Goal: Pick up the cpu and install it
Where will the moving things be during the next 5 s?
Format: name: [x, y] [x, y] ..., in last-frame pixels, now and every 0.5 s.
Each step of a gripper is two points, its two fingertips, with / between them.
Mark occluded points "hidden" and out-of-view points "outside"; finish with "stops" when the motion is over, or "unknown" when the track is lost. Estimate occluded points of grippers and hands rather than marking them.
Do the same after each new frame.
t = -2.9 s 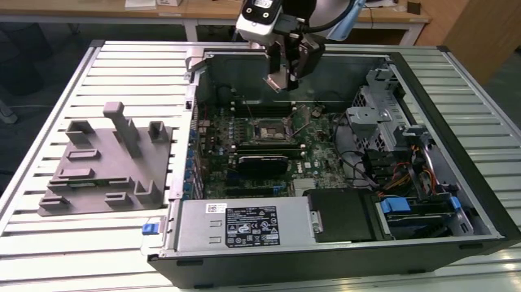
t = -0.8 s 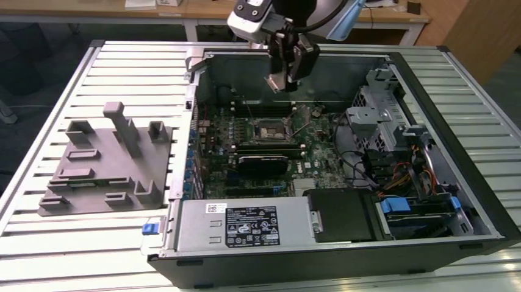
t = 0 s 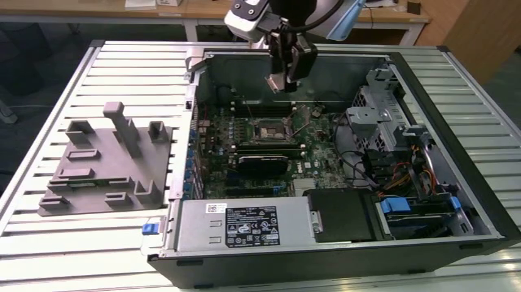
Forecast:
square silver CPU chip: [283, 82] [283, 82] [284, 82] [284, 82] [284, 83] [283, 84] [282, 86] [280, 88] [279, 90] [278, 94] [277, 96]
gripper: [288, 103]/[277, 87] [287, 103]/[278, 87] [287, 104]/[279, 88] [286, 105]/[280, 89] [285, 105]/[280, 88] [284, 105]/[279, 88] [284, 107]/[278, 91] [282, 108]/[276, 92] [281, 110]/[275, 94] [279, 113]/[275, 97] [279, 115]/[274, 99]

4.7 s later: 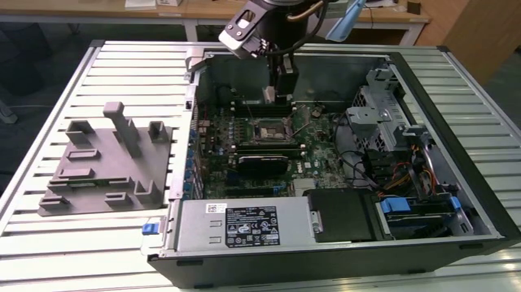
square silver CPU chip: [278, 95] [277, 97] [276, 99] [276, 101] [276, 103] stops
gripper: [279, 114]/[275, 98] [278, 116]/[274, 100] [278, 118]/[273, 102] [277, 120]/[273, 105] [276, 122]/[273, 106] stops

